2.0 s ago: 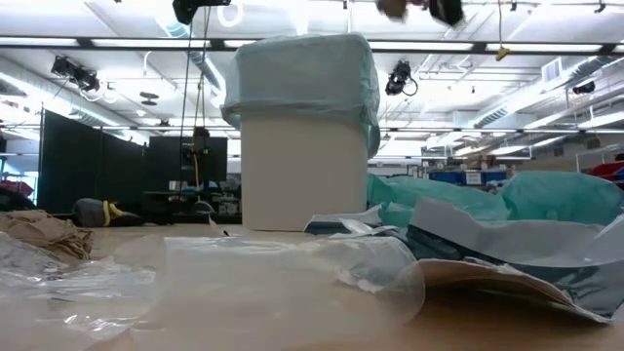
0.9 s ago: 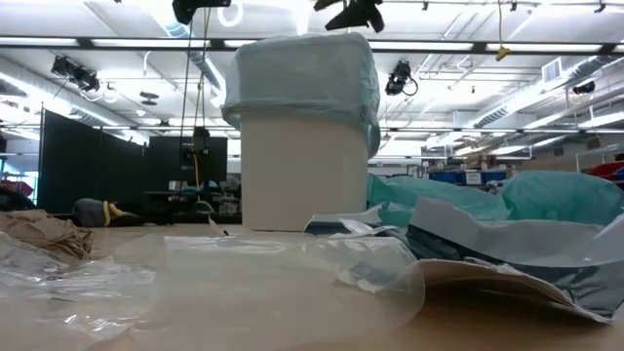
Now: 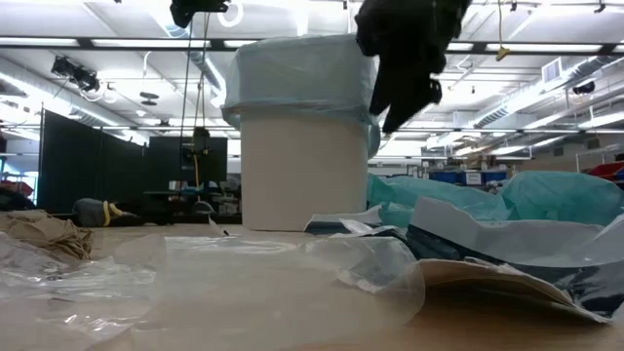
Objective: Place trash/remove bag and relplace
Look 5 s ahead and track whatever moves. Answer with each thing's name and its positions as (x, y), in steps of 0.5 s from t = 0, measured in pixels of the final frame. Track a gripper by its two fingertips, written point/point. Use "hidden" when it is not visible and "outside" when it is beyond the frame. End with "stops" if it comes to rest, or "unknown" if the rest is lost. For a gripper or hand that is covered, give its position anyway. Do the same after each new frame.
small blue and white mailer piece: (343, 222) (343, 222) (343, 222) (343, 222) (343, 222) (331, 222) (331, 222) (332, 222) (327, 135) (319, 25) hidden
robot's right gripper: (367, 99)/(379, 119) (365, 167)/(384, 180) (358, 144)/(377, 172) (378, 175)/(403, 204) (358, 186)/(384, 213) (327, 198)/(352, 225) (336, 193)/(359, 216) (338, 198)/(353, 212) (304, 126)/(304, 126) outside outside

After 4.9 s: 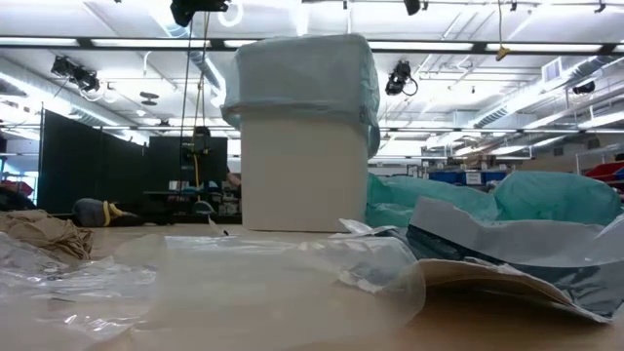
white paper strip: (364, 228) (364, 228) (364, 228) (364, 228) (364, 228) (364, 228) (347, 213) (313, 177) (306, 79) (320, 27) hidden
robot's left gripper: (226, 9)/outside (226, 9)/outside outside outside outside outside outside outside outside outside outside
robot's right gripper: outside (336, 11)/(337, 14) outside (464, 19)/(470, 49) (435, 148)/(462, 181) (395, 194)/(427, 226) (403, 226)/(410, 232) (360, 169)/(360, 170) (323, 35)/(323, 35) outside (341, 17)/(343, 21)

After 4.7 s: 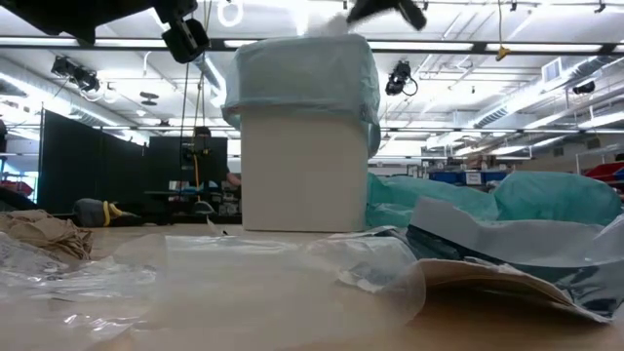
clear plastic strip: (244, 237) (244, 237) (244, 237) (244, 237) (244, 237) (244, 237) (248, 236) (275, 220) (328, 136) hidden hidden
robot's left gripper: outside outside (219, 92)/(218, 75) (223, 179)/(230, 164) (242, 200)/(251, 183) (207, 230)/(217, 216) (215, 229)/(226, 216) (242, 227)/(245, 222) (308, 82)/(308, 81) outside outside
robot's right gripper: (344, 9)/(344, 9) (342, 0)/(348, 13) outside outside outside outside outside outside outside outside outside

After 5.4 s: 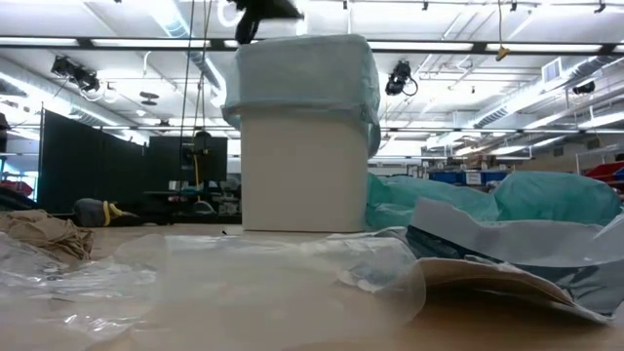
crumpled brown paper: (42, 237) (42, 237) (42, 237) (42, 237) (42, 237) (44, 239) (47, 241) (85, 206) (175, 114) (281, 5) (290, 19)
robot's left gripper: (302, 15)/(302, 15) (286, 42)/(289, 35) outside outside (109, 113)/(79, 93) (81, 185)/(26, 164) (85, 258)/(25, 251) (43, 271)/(36, 271) (195, 121)/(193, 121) outside (294, 17)/(297, 16)

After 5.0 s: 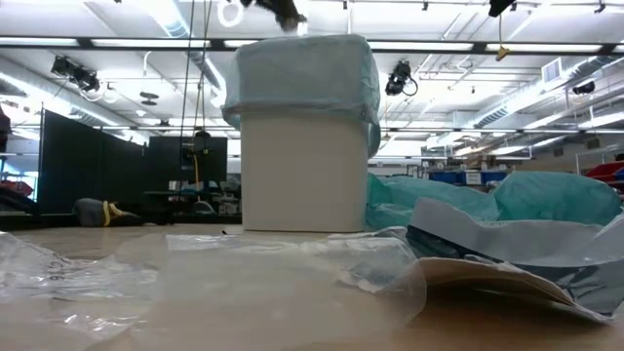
large blue and white mailer: (517, 253) (517, 253) (517, 253) (517, 253) (517, 253) (517, 253) (520, 254) (538, 256) stops
torn brown envelope: (502, 285) (502, 285) (502, 285) (502, 285) (502, 285) (502, 285) (505, 286) (522, 292) stops
robot's left gripper: (294, 17)/(297, 16) (307, 29)/(310, 17) (272, 52)/(266, 24) (252, 139)/(261, 103) (248, 196)/(261, 167) (247, 251)/(264, 226) (265, 249)/(270, 240) (264, 209)/(265, 208) (240, 216)/(243, 209) (99, 229)/(96, 220) (125, 206)/(122, 201)
robot's right gripper: outside outside outside/(511, 3) (535, 22)/(528, 36) (532, 23)/(524, 37) (530, 22)/(523, 36) (524, 20)/(517, 34) (521, 19)/(515, 33) (506, 59)/(500, 85) (558, 211)/(554, 217) (617, 262)/(610, 259)

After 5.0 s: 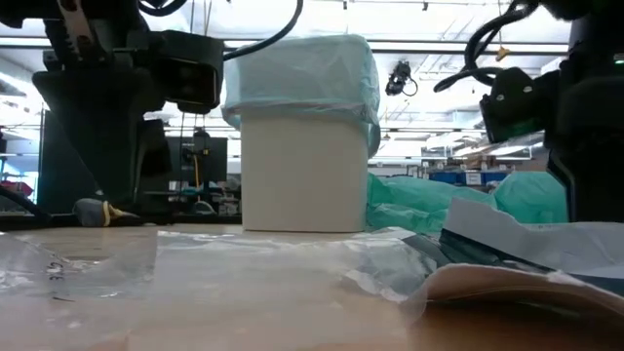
robot's left gripper: (125, 207)/(122, 201) (182, 145)/(181, 141) (206, 78)/(206, 73) (214, 71)/(214, 66) outside outside outside outside outside (267, 6)/outside (269, 16)/(269, 11)
robot's right gripper: outside/(619, 262) (569, 152)/(569, 152) outside outside (325, 24)/(331, 31) outside outside outside outside outside outside

